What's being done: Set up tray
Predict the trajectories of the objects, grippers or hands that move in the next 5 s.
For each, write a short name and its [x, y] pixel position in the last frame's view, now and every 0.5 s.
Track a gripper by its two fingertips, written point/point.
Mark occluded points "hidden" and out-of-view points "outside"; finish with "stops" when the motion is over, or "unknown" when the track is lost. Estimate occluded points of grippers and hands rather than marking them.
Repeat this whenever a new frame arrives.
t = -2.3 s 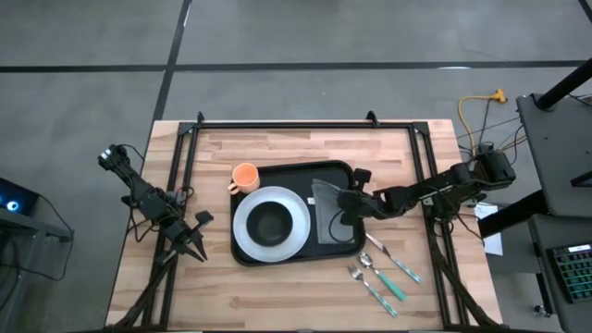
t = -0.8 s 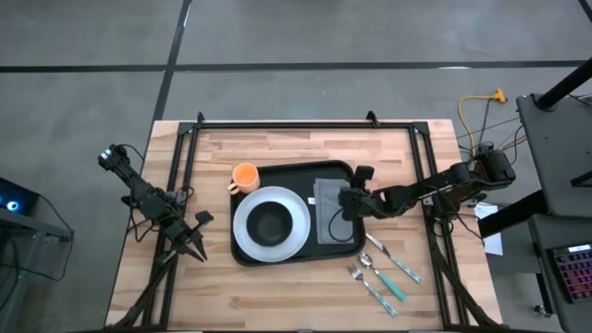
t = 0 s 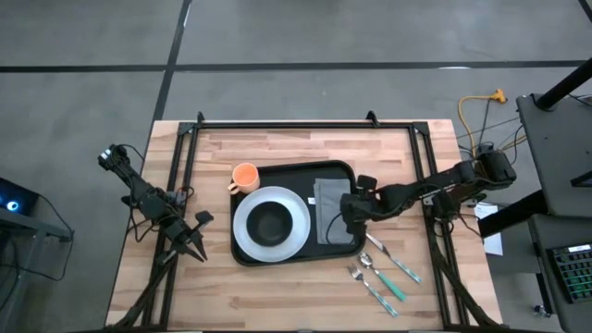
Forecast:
robot's right gripper: [348, 208]/[350, 199] [356, 241]/[356, 234] [352, 254]/[352, 246] [357, 261]/[361, 255] [363, 277]/[368, 272] [362, 285]/[367, 279] [369, 294]/[374, 288] [368, 295]/[373, 290] [374, 294]/[379, 289] [373, 294]/[377, 288] [374, 293]/[374, 292]

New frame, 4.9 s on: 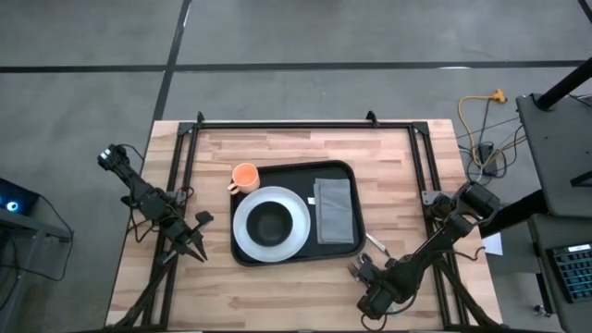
fork with patterned teal handle: [373, 290] [364, 299] [356, 276] [340, 238] [339, 217] [337, 216] stops
robot's right gripper: [373, 293]/[375, 290] [366, 302]/[367, 302] [356, 279]/[356, 279] [341, 239]/[341, 239] [338, 220]/[339, 220] [330, 215]/[331, 215] [335, 215]/[335, 215] [335, 216]/[335, 216] [331, 214]/[336, 214] [329, 210]/[335, 209] [325, 216]/[330, 213]

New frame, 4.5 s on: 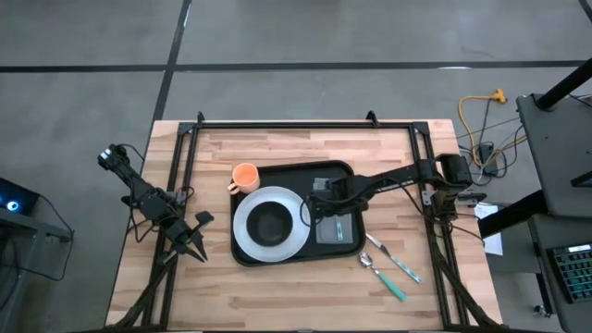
robot's right gripper: [329, 210]/[335, 209] [325, 216]/[330, 213] [321, 242]/[324, 238] [321, 250]/[323, 247] [339, 250]/[341, 246] [357, 259]/[359, 255] [378, 268]/[380, 265] [390, 267]/[393, 264] [384, 274]/[386, 271] [382, 277]/[384, 274] [380, 279]/[382, 276]

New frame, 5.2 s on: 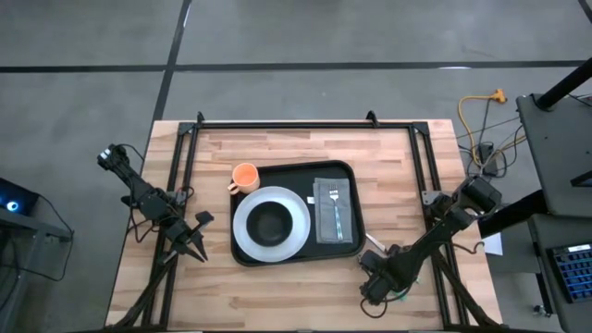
spoon with teal handle: [382, 277] [383, 280] [376, 278] [368, 272] [353, 251] [336, 232] [322, 223] [323, 216] [324, 212] stops
robot's right gripper: [380, 281]/[382, 278] [382, 282]/[383, 281] [377, 287]/[377, 286] [367, 273]/[367, 272] [352, 253]/[353, 252] [335, 233]/[336, 232] [322, 224]/[323, 224] [321, 214]/[323, 214] [322, 212]/[323, 212] stops

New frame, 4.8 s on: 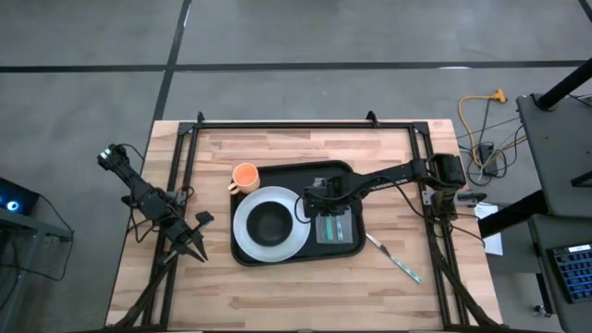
robot's right gripper: [326, 212]/[327, 212] [327, 211]/[328, 211] [326, 212]/[329, 212] [325, 212]/[329, 212] [325, 210]/[329, 209] [323, 216]/[325, 214] [338, 241]/[340, 237] [350, 249]/[351, 244] [366, 247]/[368, 243] [388, 240]/[392, 236] [395, 256]/[397, 253]

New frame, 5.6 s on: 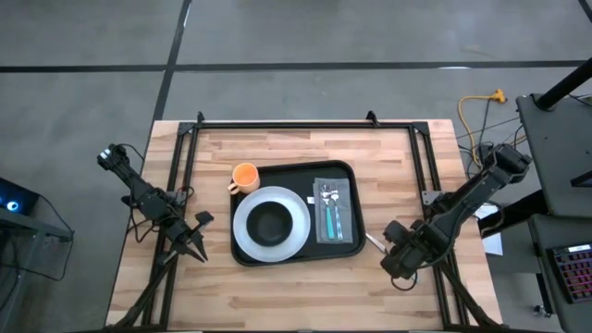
knife with patterned teal handle: [393, 258] [393, 258] [393, 258] [393, 259] [393, 259] [396, 257] [404, 249] [402, 237] [385, 227] [364, 217] [344, 208]
robot's right gripper: [394, 254]/[397, 251] [393, 258]/[397, 254] [394, 265]/[399, 258] [389, 268]/[394, 260] [392, 264]/[397, 257] [396, 260]/[397, 259] [406, 251]/[407, 251] [404, 241]/[404, 241] [380, 226]/[381, 226] [352, 215]/[353, 215] [342, 211]/[343, 211]

